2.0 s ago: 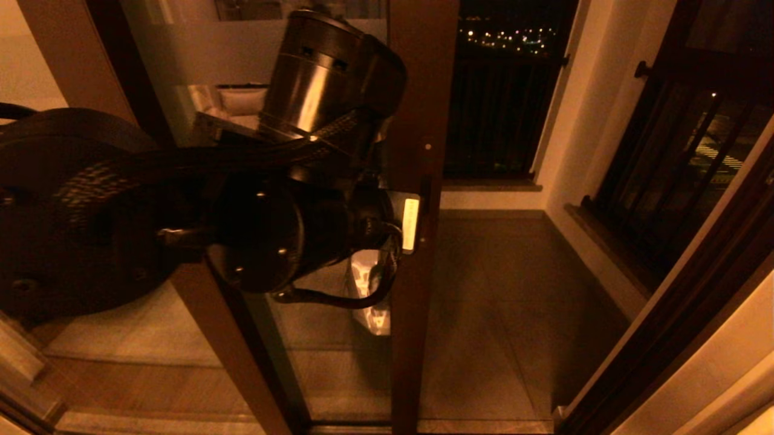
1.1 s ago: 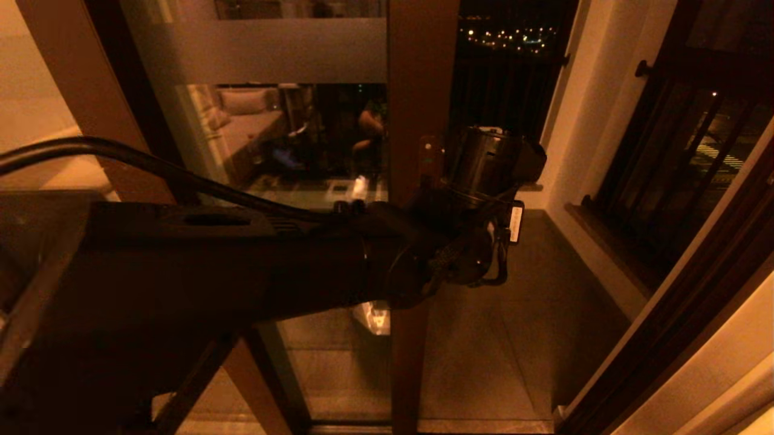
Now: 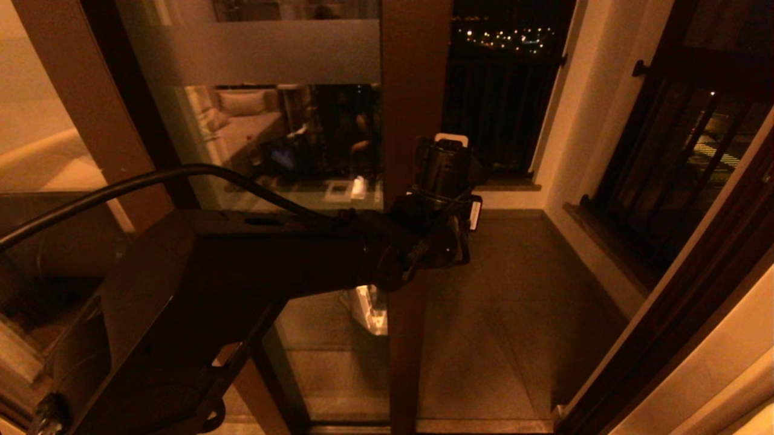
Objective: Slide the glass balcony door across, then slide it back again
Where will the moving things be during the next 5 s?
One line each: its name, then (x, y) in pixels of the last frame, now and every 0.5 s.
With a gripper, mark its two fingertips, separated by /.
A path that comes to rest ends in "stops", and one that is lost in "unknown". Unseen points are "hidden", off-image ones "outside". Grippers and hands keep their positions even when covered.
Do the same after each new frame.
brown-framed sliding glass door: (317, 187) (306, 188) (296, 189) (281, 191) (270, 193) (262, 193) (250, 195) (240, 196) (238, 196) (234, 196) (228, 197)
robot's left gripper: (433, 182)/(435, 182) (423, 179)/(424, 179) (401, 175)/(403, 175) (379, 164)/(381, 164) (359, 165)/(361, 165) (337, 166)/(339, 166) (320, 172)/(322, 172) (317, 173)/(319, 173) (299, 180)/(301, 180) (281, 177)/(283, 177) (269, 179)/(271, 179)

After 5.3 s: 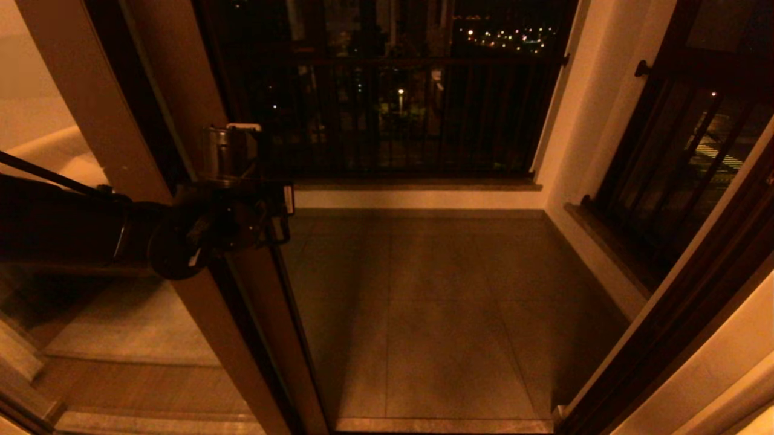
robot's left gripper: (267, 179)/(269, 179) (263, 174)/(265, 174) (240, 148)/(242, 148) (178, 197)/(182, 198) (195, 193)/(202, 192) (202, 190)/(253, 185) (231, 194)/(287, 187) (237, 194)/(297, 187) (238, 195)/(297, 189) (237, 190)/(296, 184) (239, 187)/(299, 182)

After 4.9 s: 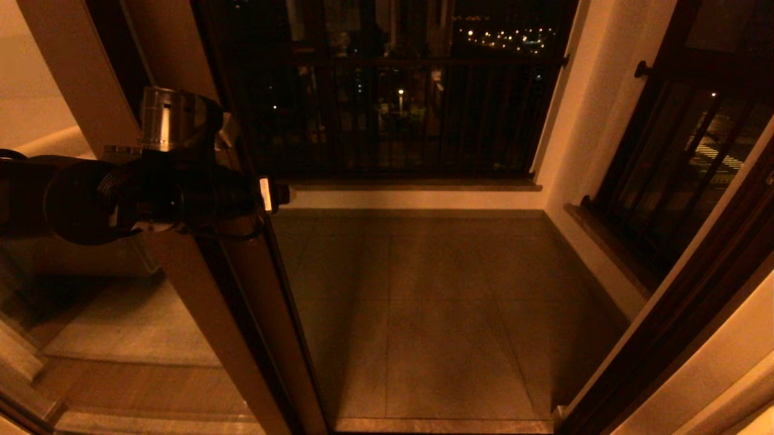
brown-framed sliding glass door: (224, 197) (224, 197) (225, 197) (227, 197) (232, 197) (237, 196) stops
robot's left gripper: (239, 188)/(298, 182) (244, 186)/(302, 181) (250, 184)/(308, 179) (270, 186)/(329, 183) (278, 188)/(337, 185) (286, 189)/(347, 187) (299, 190)/(361, 190) (305, 192)/(367, 193) (306, 199)/(366, 208) (279, 180)/(329, 186) (281, 181)/(331, 186)

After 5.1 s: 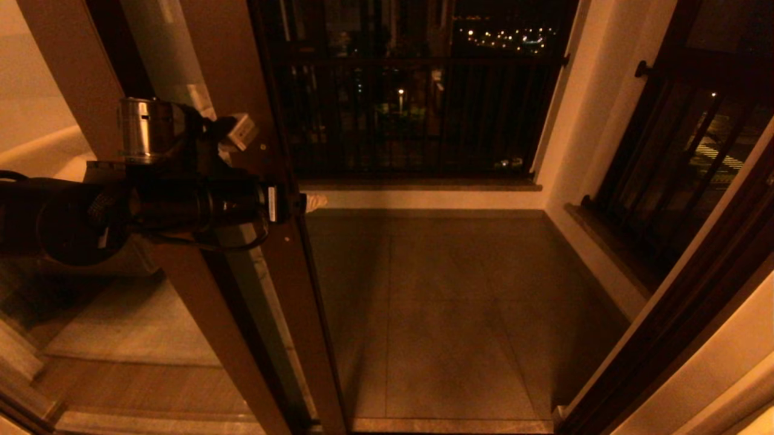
brown-framed sliding glass door: (243, 196) (243, 196) (248, 195) (259, 193) (269, 192) (277, 192) (284, 192) (297, 190) (301, 189) (305, 189) (308, 188)
robot's left gripper: (283, 183)/(332, 188) (294, 186)/(343, 192) (311, 182)/(361, 190) (327, 179)/(377, 188) (345, 181)/(397, 192) (361, 185)/(414, 197) (379, 178)/(436, 190) (393, 178)/(451, 192) (404, 177)/(466, 192) (411, 184)/(473, 200) (417, 183)/(478, 199)

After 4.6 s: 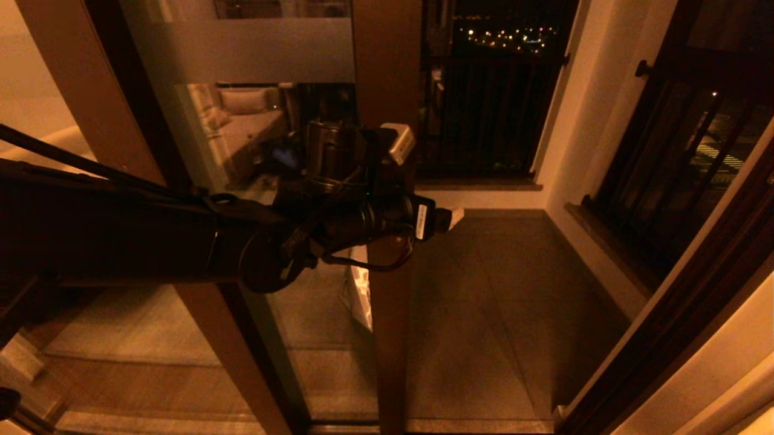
brown-framed sliding glass door: (306, 188) (308, 188) (313, 188) (322, 187) (333, 186) stops
robot's left gripper: (412, 184)/(474, 200) (419, 183)/(480, 199) (431, 184)/(493, 201) (447, 184)/(512, 203) (452, 193)/(519, 213) (401, 182)/(475, 202) (173, 186)/(216, 190) outside outside outside outside

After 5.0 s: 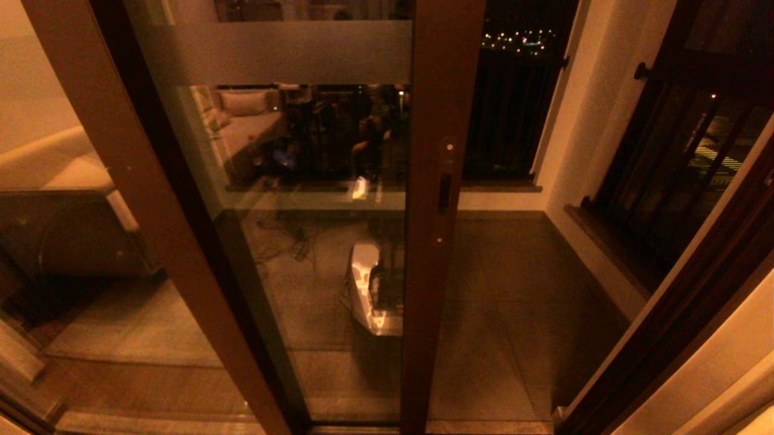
robot's right gripper: outside outside outside outside outside outside outside outside outside (596, 177)/(599, 177) (524, 179)/(526, 178)

